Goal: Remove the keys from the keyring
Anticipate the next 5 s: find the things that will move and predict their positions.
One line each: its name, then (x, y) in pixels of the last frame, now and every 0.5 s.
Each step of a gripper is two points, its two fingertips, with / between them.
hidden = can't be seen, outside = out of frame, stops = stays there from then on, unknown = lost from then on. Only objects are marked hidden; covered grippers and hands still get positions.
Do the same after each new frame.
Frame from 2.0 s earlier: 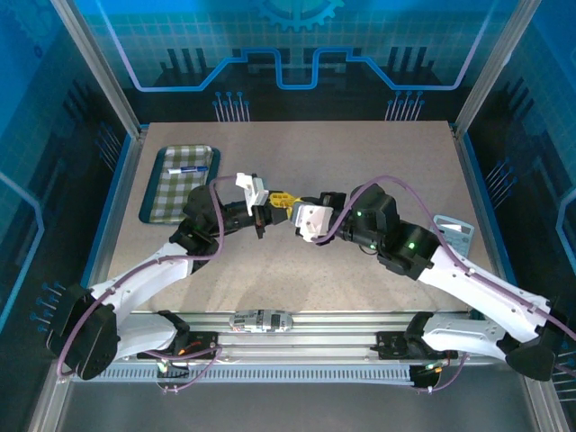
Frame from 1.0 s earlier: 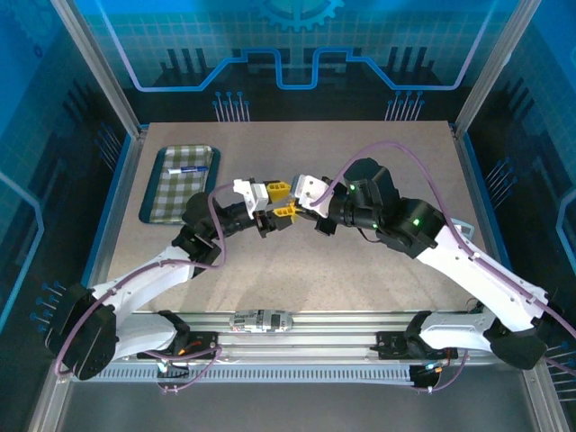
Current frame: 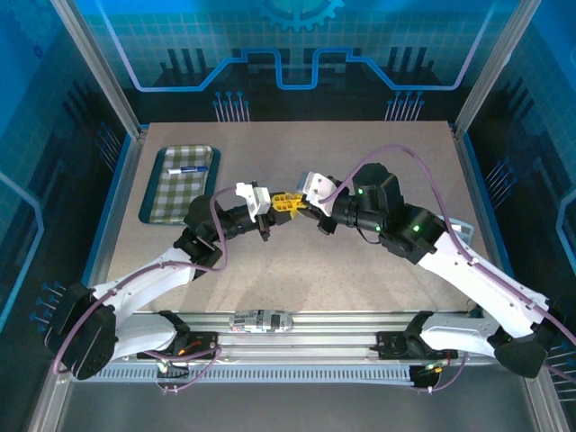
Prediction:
keyring with keys and yellow tag: (295, 206) (296, 210) (298, 213) (301, 203) (304, 188) (302, 192) (301, 192) (302, 191) (304, 190) (305, 192) (304, 200)
robot's left gripper: (300, 202)/(301, 202) (300, 202)/(300, 203) (301, 208)/(301, 208) (295, 196)/(299, 208) (285, 183)/(296, 201) (289, 185)/(299, 201) (295, 182)/(303, 196) (300, 189)/(300, 189) (299, 188)/(300, 189) (300, 191)/(300, 192) (299, 194)/(299, 194)
robot's right gripper: (296, 199)/(296, 198) (298, 200)/(299, 199) (301, 207)/(302, 206) (300, 191)/(300, 191) (307, 185)/(307, 184) (304, 189)/(304, 188) (301, 191)/(301, 191) (301, 188)/(302, 188) (306, 188)/(309, 185) (306, 190)/(308, 187) (310, 189)/(314, 184)

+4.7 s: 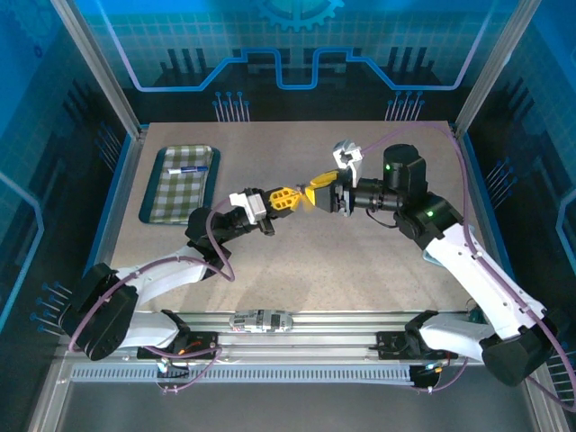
keyring with keys and yellow tag: (304, 197) (305, 202) (305, 207) (306, 209) (306, 210) (306, 213) (307, 217) (307, 219) (307, 218) stops
robot's left gripper: (300, 193)/(300, 193) (300, 197)/(300, 197) (303, 200)/(303, 201) (303, 202)/(303, 202) (303, 200)/(303, 201) (303, 200)/(304, 200) (304, 207)/(304, 208) (306, 212)/(306, 212) (306, 211)/(306, 211) stops
robot's right gripper: (308, 190)/(312, 184) (309, 192)/(312, 188) (305, 199)/(307, 193) (307, 202)/(309, 193) (308, 205)/(310, 196) (306, 203)/(307, 196) (304, 207)/(304, 205) (301, 213)/(301, 208) (302, 209)/(302, 209) stops

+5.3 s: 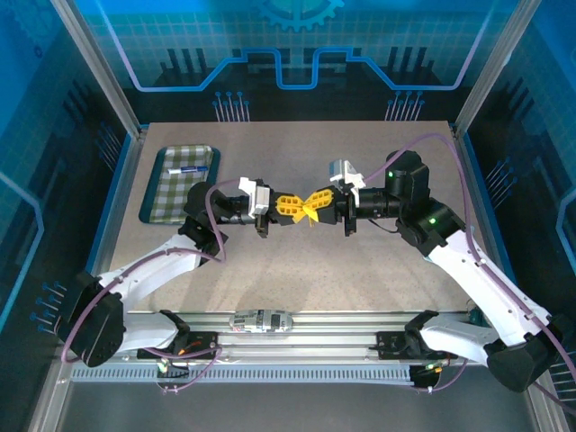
keyring with keys and yellow tag: (309, 214) (311, 208) (312, 206) (313, 204) (314, 201) (313, 199) stops
robot's left gripper: (308, 208)/(308, 208) (309, 201)/(309, 201) (310, 199)/(310, 199) (310, 197)/(310, 198) (311, 195)/(311, 195) (311, 193)/(311, 194) (308, 188)/(308, 189) stops
robot's right gripper: (305, 207)/(305, 207) (319, 201)/(324, 189) (316, 209)/(319, 195) (314, 207)/(316, 193) (327, 199)/(328, 191) (321, 202)/(319, 196) (321, 205)/(319, 199) (316, 206)/(312, 200) (315, 204)/(312, 197) (315, 200)/(313, 192) (315, 200)/(315, 191)

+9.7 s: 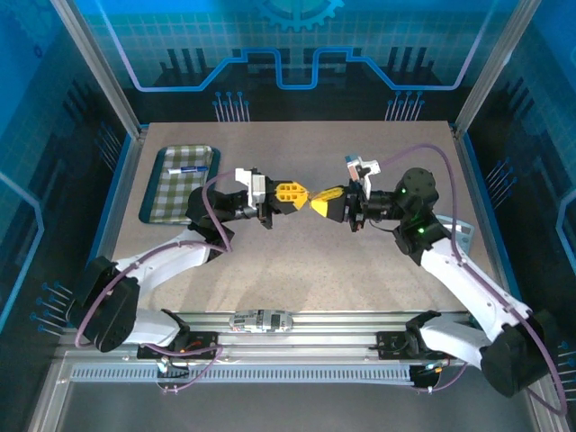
robot's left gripper: (307, 191)/(307, 191) (308, 193)/(308, 193) (308, 187)/(309, 187) (308, 185)/(308, 185) (308, 189)/(308, 190) (305, 192)/(307, 204) (304, 179)/(309, 197) (311, 178)/(315, 200) (317, 182)/(319, 197) (319, 190)/(319, 191) (317, 192)/(317, 192)
robot's right gripper: (314, 202)/(314, 202) (320, 200)/(320, 199) (319, 196)/(319, 196) (315, 196)/(315, 195) (316, 190)/(316, 189) (315, 188)/(315, 187) (314, 191)/(315, 190) (314, 191)/(314, 191) (316, 189)/(316, 188) (318, 188)/(318, 188) (321, 190)/(321, 190)

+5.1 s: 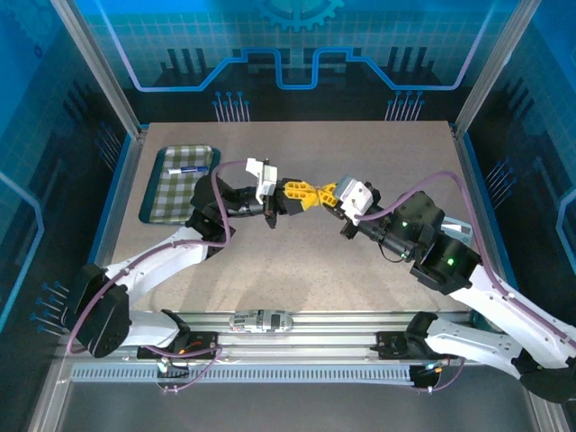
robot's left gripper: (315, 191)/(315, 192) (312, 190)/(312, 190) (312, 186)/(312, 187) (311, 188)/(311, 188) (309, 184)/(309, 184) (311, 182)/(311, 183) (310, 178)/(310, 178) (309, 178)/(309, 178) (309, 182)/(309, 182) (308, 178)/(308, 178) (311, 183)/(311, 183)
robot's right gripper: (322, 190)/(323, 190) (322, 194)/(322, 194) (316, 187)/(316, 187) (314, 186)/(314, 186) (314, 191)/(315, 191) (319, 181)/(319, 181) (320, 184)/(320, 183) (315, 183)/(315, 183) (314, 186)/(315, 186) (310, 176)/(310, 176) (311, 179)/(312, 179)

